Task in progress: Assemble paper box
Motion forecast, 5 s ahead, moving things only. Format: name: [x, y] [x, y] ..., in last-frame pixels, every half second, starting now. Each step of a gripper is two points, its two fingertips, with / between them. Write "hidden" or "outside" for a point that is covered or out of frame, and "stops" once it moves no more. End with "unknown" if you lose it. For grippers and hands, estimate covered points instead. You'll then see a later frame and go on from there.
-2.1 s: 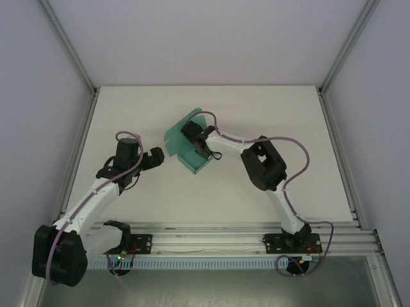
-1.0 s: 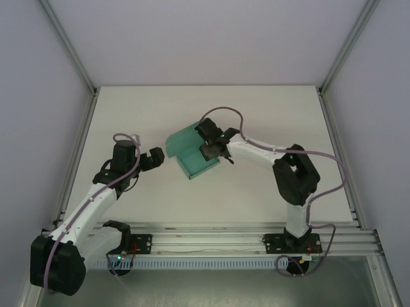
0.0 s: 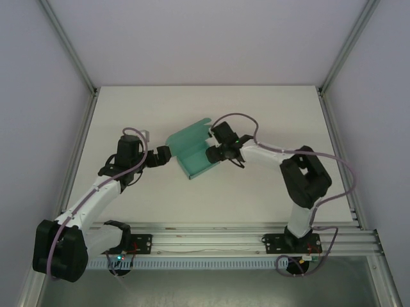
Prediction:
teal paper box: [193, 151] [203, 147] [211, 146] [213, 150] [215, 150] [216, 148] stops
robot's left gripper: [149, 152]/[169, 150] [148, 152]/[168, 150] [151, 153]/[172, 151] [152, 152]/[173, 150] [154, 153]/[174, 151] [154, 152]/[174, 151] [153, 152]/[173, 151] [159, 147]/[179, 147] [174, 129]/[193, 136] [194, 125]/[204, 138] [202, 126]/[205, 132]
robot's right gripper: [206, 157]/[216, 150] [213, 156]/[215, 154] [220, 167]/[224, 166] [221, 158]/[231, 156] [225, 161]/[228, 161] [225, 158]/[226, 158] [228, 158]/[229, 158] [225, 157]/[234, 156] [227, 143]/[249, 134] [228, 133]/[235, 122] [231, 137]/[234, 132]

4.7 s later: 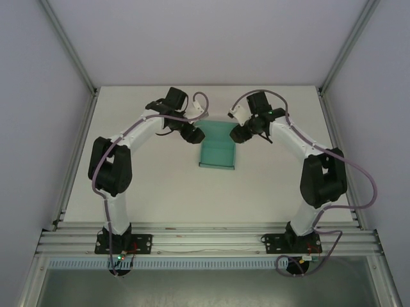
teal paper box: [218, 145] [220, 148] [219, 146] [220, 141] [219, 139] [219, 140] [218, 141] [218, 145] [216, 149] [214, 153] [214, 153]
robot's left gripper: [196, 126]/[204, 137] [203, 131]/[205, 134] [205, 129]/[205, 130] [205, 126]/[206, 127] [207, 125]/[208, 125] [207, 127]/[208, 127] [205, 130]/[206, 130] [204, 137]/[205, 137] [203, 145]/[206, 145] [193, 154]/[212, 156] [180, 136]/[200, 133]
robot's right gripper: [229, 136]/[234, 128] [232, 136]/[233, 133] [233, 133]/[234, 133] [230, 128]/[231, 128] [231, 128]/[231, 128] [230, 129]/[231, 129] [227, 129]/[228, 129] [226, 136]/[226, 136] [226, 140]/[226, 140] [223, 143]/[224, 143] [223, 144]/[224, 144]

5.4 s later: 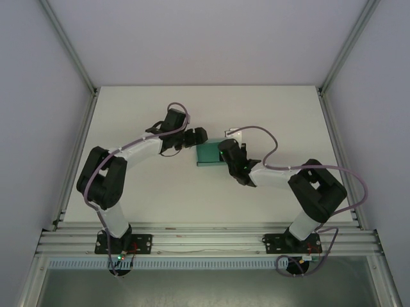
teal paper box: [214, 153] [214, 152] [213, 151] [214, 152] [214, 153] [212, 155] [212, 153] [212, 152] [214, 152] [219, 153] [223, 154]
robot's left gripper: [191, 141]/[206, 137] [195, 149]/[206, 145] [196, 150]/[205, 147] [199, 151]/[205, 149] [198, 151]/[202, 150] [195, 153]/[198, 152] [195, 153]/[196, 152] [192, 152]/[197, 149] [180, 131]/[195, 131] [199, 136]/[211, 160] [205, 149]/[210, 174]
robot's right gripper: [223, 144]/[224, 144] [224, 153]/[225, 153] [225, 162]/[234, 158] [227, 156]/[247, 151] [226, 151]/[243, 151] [217, 149]/[229, 152] [215, 150]/[222, 153] [216, 149]/[220, 151] [221, 142]/[226, 144] [230, 143]/[234, 148] [227, 149]/[230, 156]

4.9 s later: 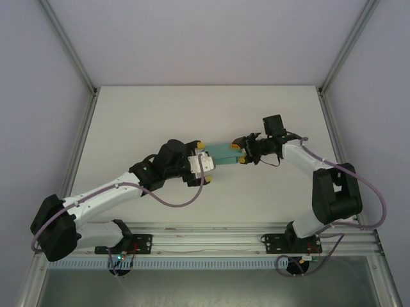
teal paper box: [223, 154] [222, 154] [221, 154] [219, 157] [217, 161] [212, 164] stops
robot's left gripper: [206, 149]/[211, 175] [205, 143]/[209, 167] [207, 148]/[209, 161] [208, 151]/[209, 160] [204, 157]/[204, 167] [200, 161]/[201, 170] [199, 163]/[199, 172] [199, 163]/[200, 171] stops
robot's right gripper: [228, 148]/[231, 155] [225, 149]/[228, 157] [226, 148]/[229, 156] [225, 147]/[230, 159] [230, 135]/[241, 151] [239, 132]/[258, 129] [227, 147]/[241, 131] [221, 160]/[226, 146] [222, 156]/[223, 153] stops

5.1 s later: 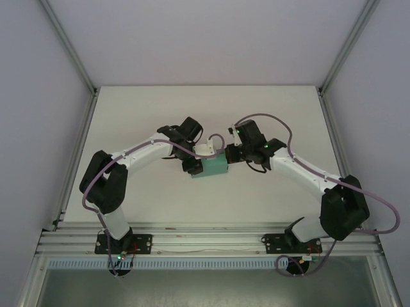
robot's left gripper: [200, 162]/[202, 170] [200, 161]/[202, 169] [200, 161]/[202, 169] [201, 157]/[204, 170] [188, 139]/[201, 159] [180, 153]/[190, 162] [187, 158]/[189, 160] [185, 157]/[189, 160] [186, 160]/[186, 160] [191, 159]/[191, 159] [193, 160]/[194, 160]

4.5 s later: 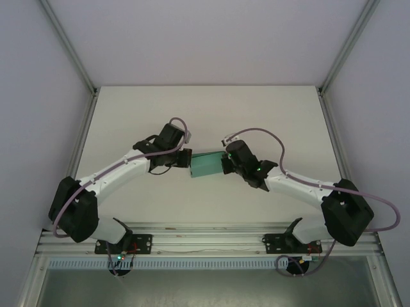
teal paper box: [208, 164] [209, 164] [210, 164] [212, 164] [213, 164] [216, 166] stops
robot's left gripper: [191, 159]/[191, 160] [193, 160]/[194, 160] [193, 161]/[193, 161] [195, 160]/[195, 160] [196, 160]/[196, 160] [190, 162]/[200, 164] [185, 163]/[205, 170] [185, 157]/[203, 159] [195, 168]/[205, 169] [201, 168]/[205, 168] [201, 167]/[205, 167]
robot's right gripper: [220, 157]/[220, 157] [223, 158]/[223, 158] [223, 159]/[223, 159] [220, 164]/[228, 160] [222, 151]/[232, 148] stops

